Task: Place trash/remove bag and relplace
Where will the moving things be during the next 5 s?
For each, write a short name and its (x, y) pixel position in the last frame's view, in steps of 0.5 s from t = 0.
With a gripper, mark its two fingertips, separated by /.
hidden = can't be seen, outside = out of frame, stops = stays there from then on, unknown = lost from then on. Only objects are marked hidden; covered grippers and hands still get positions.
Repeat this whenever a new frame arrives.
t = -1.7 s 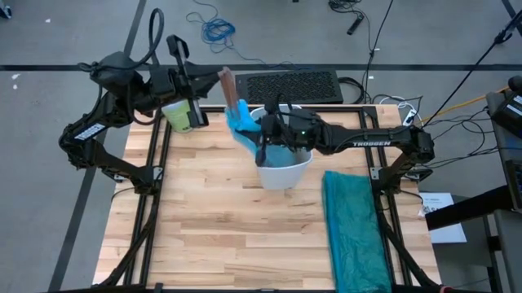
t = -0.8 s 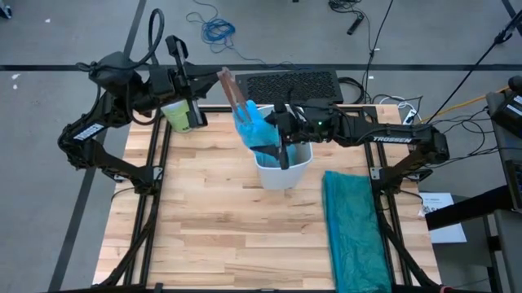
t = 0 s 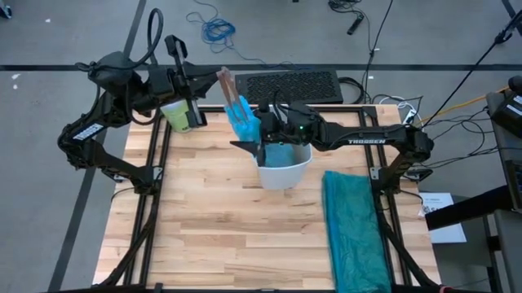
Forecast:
blue drawstring trash bag: (263, 137) (263, 137) (263, 137) (265, 135) (269, 129) (274, 114) (274, 99) (269, 95) (266, 98) (269, 100) (274, 101)
robot's left gripper: (226, 69)/(226, 69) (226, 70)/(226, 70) (219, 65)/(219, 65) (210, 61)/(210, 62) (211, 55)/(215, 70) (210, 63)/(214, 79) (199, 57)/(204, 68) (210, 82)/(211, 89) (244, 86)/(245, 102) (262, 97)/(259, 114) (275, 94)/(274, 101)
robot's right gripper: (231, 140)/(232, 121) (232, 123)/(232, 122) (237, 130)/(237, 130) (240, 132)/(240, 132) (246, 121)/(246, 121) (257, 94)/(257, 94) (254, 77)/(254, 77) (240, 78)/(240, 78) (239, 81)/(239, 81) stops

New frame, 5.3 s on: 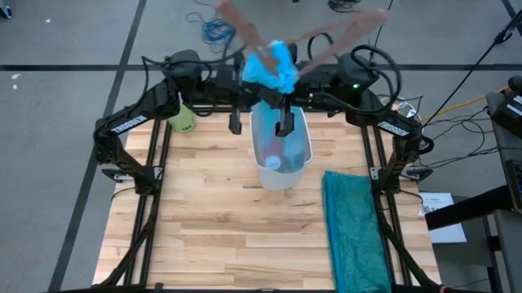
blue drawstring trash bag: (276, 106) (255, 90) (231, 94) (210, 105) (204, 121) (202, 131) (202, 135) (199, 137) (196, 140) (198, 142) (203, 143)
robot's left gripper: (274, 92)/(274, 92) (243, 72)/(243, 72) (223, 63)/(223, 63) (195, 71)/(195, 71) (199, 93)/(199, 93) (190, 109)/(190, 109) (197, 116)/(197, 116) (188, 120)/(188, 120) (180, 132)/(180, 132) (185, 134)/(185, 134) (192, 134)/(192, 134)
robot's right gripper: (244, 81)/(244, 81) (250, 78)/(253, 64) (258, 74)/(269, 50) (276, 75)/(287, 51) (275, 75)/(286, 52) (275, 80)/(286, 57) (277, 82)/(287, 60) (277, 86)/(286, 66) (269, 96)/(277, 76) (261, 102)/(268, 82) (261, 102)/(267, 82)

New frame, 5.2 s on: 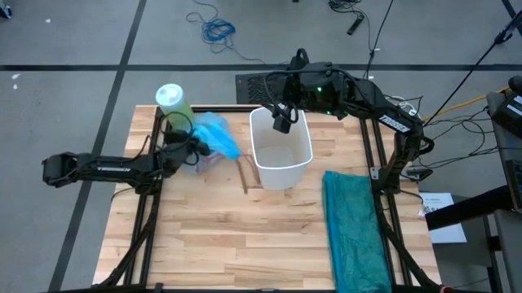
blue drawstring trash bag: (206, 143) (210, 145) (214, 147) (219, 149) (219, 154) (222, 161) (222, 159) (219, 154) (222, 162) (225, 169) (224, 171)
robot's left gripper: (197, 130)/(200, 130) (198, 116)/(205, 119) (200, 118)/(207, 121) (217, 139)/(220, 145) (214, 149)/(214, 150) (221, 162)/(221, 170) (215, 143)/(218, 156) (202, 147)/(207, 159) (207, 166)/(209, 178) (211, 183)/(207, 196) (216, 190)/(211, 202)
robot's right gripper: (261, 102)/(267, 82) (261, 102)/(267, 82) (262, 104)/(268, 83) (264, 106)/(270, 86) (265, 109)/(270, 89) (265, 109)/(270, 90) (266, 110)/(271, 91) (267, 111)/(272, 92) (269, 112)/(273, 94) (271, 114)/(275, 95) (272, 126)/(274, 108)

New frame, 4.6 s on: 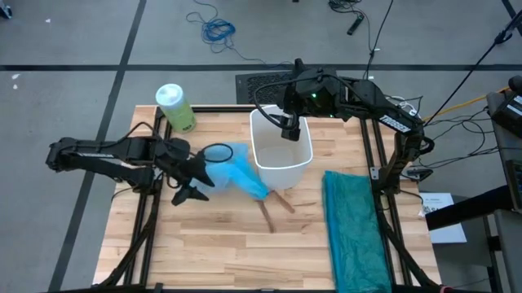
blue drawstring trash bag: (225, 170) (224, 171) (223, 172) (221, 172) (222, 172) (220, 172) (215, 171) (213, 172) (213, 174) (205, 168) (198, 163)
white plastic bin: (281, 147) (281, 147) (281, 148) (289, 139) (293, 134) (295, 133) (292, 129) (292, 129) (285, 130) stops
robot's left gripper: (213, 186)/(209, 199) (218, 191)/(212, 204) (216, 184)/(214, 193) (218, 180)/(218, 180) (221, 179)/(221, 179) (221, 181)/(221, 181) (213, 174)/(213, 174) (231, 178)/(231, 178) (239, 171)/(239, 171) (208, 148)/(208, 148) (203, 138)/(203, 138)
robot's right gripper: (271, 114)/(275, 95) (273, 133)/(274, 117) (273, 167)/(273, 167) (275, 185)/(275, 185) (280, 167)/(280, 167) (269, 192)/(269, 192) (243, 177)/(243, 177) (244, 162)/(244, 162) (275, 155)/(275, 155) (284, 157)/(284, 157) (292, 161)/(292, 160)

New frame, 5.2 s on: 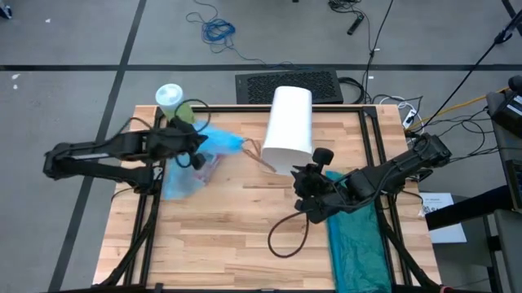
white plastic bin: (288, 131) (286, 131) (281, 131) (287, 131) (282, 131) (284, 130) (286, 129) (287, 133) (284, 157) (273, 167) (266, 169)
robot's left gripper: (207, 137)/(207, 137) (186, 132)/(187, 134) (228, 162)/(228, 162) (223, 140)/(223, 141) (208, 125)/(208, 125) (205, 115)/(207, 118) (210, 115)/(213, 120) (214, 120)/(216, 125) stops
robot's right gripper: (292, 169)/(294, 165) (291, 171)/(297, 158) (292, 171)/(297, 158) (292, 172)/(298, 158) (295, 172)/(301, 158) (294, 158)/(299, 145) (288, 147)/(292, 136) (288, 130)/(288, 130) (290, 130)/(290, 130) (292, 140)/(292, 140) (287, 146)/(287, 146)

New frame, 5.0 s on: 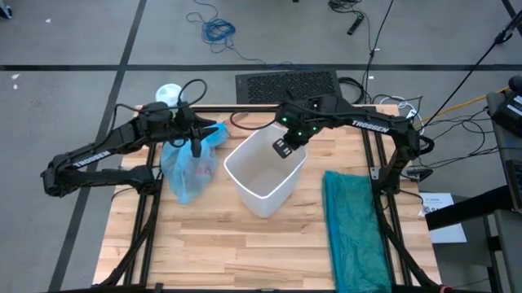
robot's right gripper: (287, 146)/(287, 146) (284, 146)/(289, 140) (296, 128)/(301, 118) (311, 149)/(311, 148) (331, 206)/(331, 206) (329, 213)/(333, 209) (325, 217)/(335, 210) (333, 212)/(336, 211) (330, 212)/(334, 210) (326, 207)/(336, 201) (330, 203)/(335, 201)

